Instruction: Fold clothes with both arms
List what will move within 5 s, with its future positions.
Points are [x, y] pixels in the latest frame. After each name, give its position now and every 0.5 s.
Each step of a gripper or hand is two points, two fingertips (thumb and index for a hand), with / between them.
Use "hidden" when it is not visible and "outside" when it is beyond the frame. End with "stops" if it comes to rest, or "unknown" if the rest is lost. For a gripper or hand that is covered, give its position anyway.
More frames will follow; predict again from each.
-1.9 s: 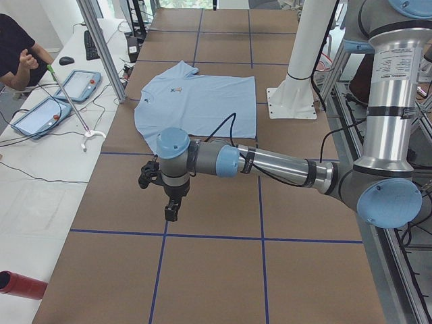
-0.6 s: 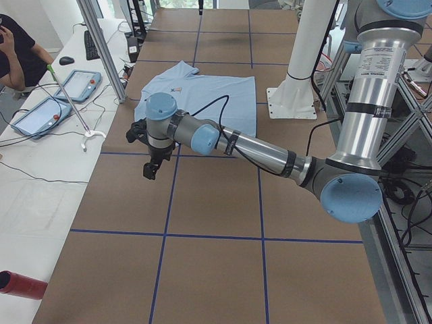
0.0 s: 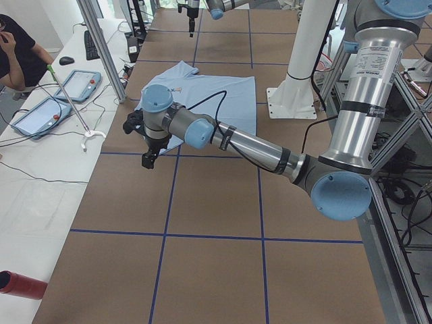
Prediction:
hand on the left: [1, 38]/[1, 32] [1, 39]/[1, 33] [1, 39]/[1, 33] [1, 39]/[1, 33] [1, 39]/[1, 33] [1, 39]/[1, 33] [1, 39]/[1, 33] [1, 39]/[1, 33] [16, 45]/[18, 43] [43, 54]/[48, 59] [42, 66]/[45, 72]
robot's left gripper: [151, 167]/[164, 149] [150, 166]/[163, 149] [150, 166]/[163, 149] [150, 167]/[163, 149] [150, 167]/[164, 150] [151, 168]/[164, 151] [151, 169]/[164, 151] [151, 169]/[164, 151] [150, 169]/[162, 151] [146, 164]/[158, 146] [157, 149]/[162, 132]
robot's right gripper: [192, 38]/[191, 34] [184, 58]/[184, 52] [184, 65]/[183, 59] [184, 66]/[184, 60] [184, 66]/[184, 61] [184, 64]/[184, 64] [181, 63]/[181, 63] [178, 80]/[178, 80] [171, 92]/[172, 90] [166, 85]/[167, 77] [169, 69]/[171, 61]

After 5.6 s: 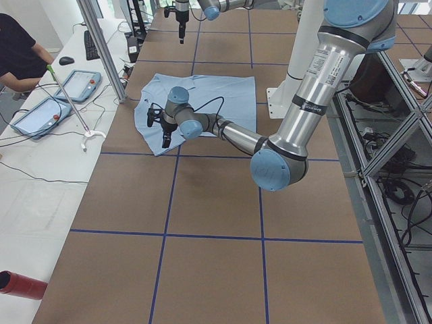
robot's left gripper: [165, 147]/[166, 132] [154, 156]/[155, 142] [154, 158]/[155, 144] [157, 158]/[158, 145] [157, 158]/[158, 148] [157, 150]/[157, 149] [157, 130]/[157, 130] [165, 103]/[165, 103] [167, 105]/[167, 96] [156, 112]/[155, 99] [144, 124]/[144, 111]

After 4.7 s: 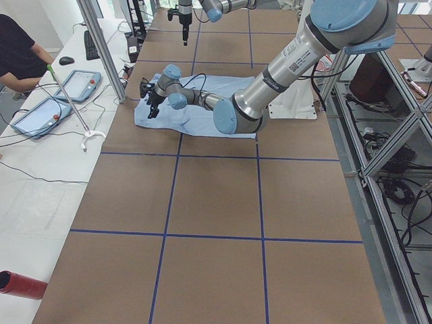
robot's left gripper: [149, 118]/[148, 106] [143, 127]/[142, 115] [140, 124]/[140, 115] [139, 124]/[139, 121] [139, 123]/[139, 123] [132, 123]/[132, 123] [129, 125]/[129, 122] [129, 127]/[131, 116] [145, 125]/[149, 113] [173, 120]/[177, 106] [191, 124]/[195, 110]
robot's right gripper: [186, 47]/[187, 40] [186, 48]/[187, 41] [186, 48]/[187, 41] [186, 48]/[187, 41] [186, 48]/[187, 41] [186, 48]/[187, 41] [186, 48]/[187, 41] [186, 48]/[187, 41] [192, 49]/[194, 42] [210, 55]/[212, 49] [229, 67]/[231, 60]

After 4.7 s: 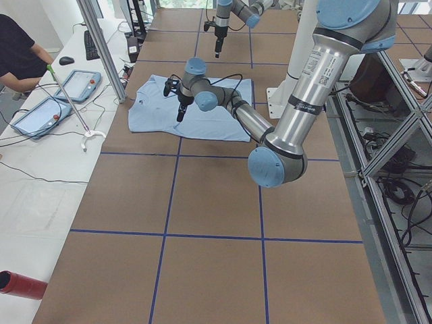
robot's left gripper: [179, 121]/[184, 108] [197, 123]/[202, 109] [199, 123]/[204, 109] [199, 123]/[204, 110] [199, 124]/[203, 111] [199, 125]/[203, 111] [199, 125]/[203, 112] [212, 124]/[213, 110] [235, 135]/[234, 121] [245, 142]/[242, 129] [248, 145]/[245, 132]
robot's right gripper: [218, 59]/[220, 54] [238, 73]/[239, 66] [251, 82]/[251, 74] [250, 85]/[251, 77] [248, 85]/[248, 79] [248, 84]/[248, 82] [247, 83]/[248, 82] [247, 79]/[247, 79] [246, 75]/[246, 74] stops

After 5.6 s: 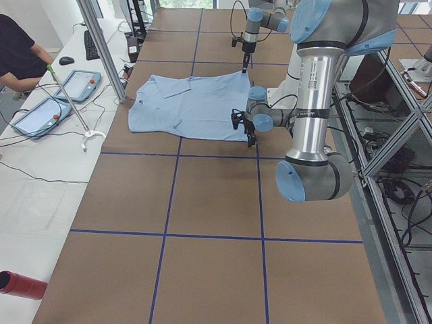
light blue T-shirt: [192, 107] [192, 107] [192, 107] [192, 107] [192, 106] [196, 105] [204, 103] [211, 101] [208, 103] [204, 104] [199, 104]
robot's left gripper: [249, 146]/[246, 134] [248, 145]/[246, 134] [248, 145]/[246, 136] [248, 142]/[246, 136] [247, 139]/[247, 136] [248, 132]/[248, 132] [261, 123]/[261, 123] [274, 112]/[274, 112] [269, 108]/[269, 108] [247, 108]/[247, 108] [222, 107]/[222, 106]
robot's right gripper: [244, 74]/[244, 74] [243, 74]/[244, 74] [243, 73]/[243, 73] [243, 73]/[243, 73] [243, 73]/[243, 73] [243, 71]/[243, 71] [251, 62]/[251, 62] [263, 58]/[263, 58] [256, 58]/[256, 58] [231, 55]/[231, 55] [213, 56]/[213, 56]

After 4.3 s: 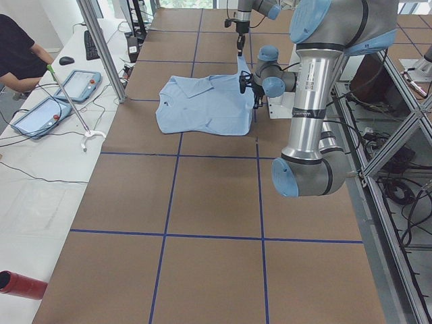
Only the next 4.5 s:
light blue T-shirt: [206, 104] [201, 104] [196, 103] [193, 104] [191, 104] stops
robot's left gripper: [256, 108]/[256, 108] [235, 107]/[235, 107] [203, 111]/[203, 111] [186, 116]/[186, 116] [181, 119]/[181, 119] [173, 125]/[173, 125] [168, 127]/[168, 126] [168, 125]/[168, 124] [168, 124]/[168, 120] [168, 124]/[168, 112]
robot's right gripper: [242, 57]/[242, 57] [220, 54]/[220, 54] [207, 58]/[207, 57] [193, 59]/[193, 59] [179, 65]/[179, 65] [174, 69]/[174, 69] [173, 69]/[173, 69] [174, 70]/[174, 70] [174, 71]/[175, 70] [177, 71]/[183, 68]

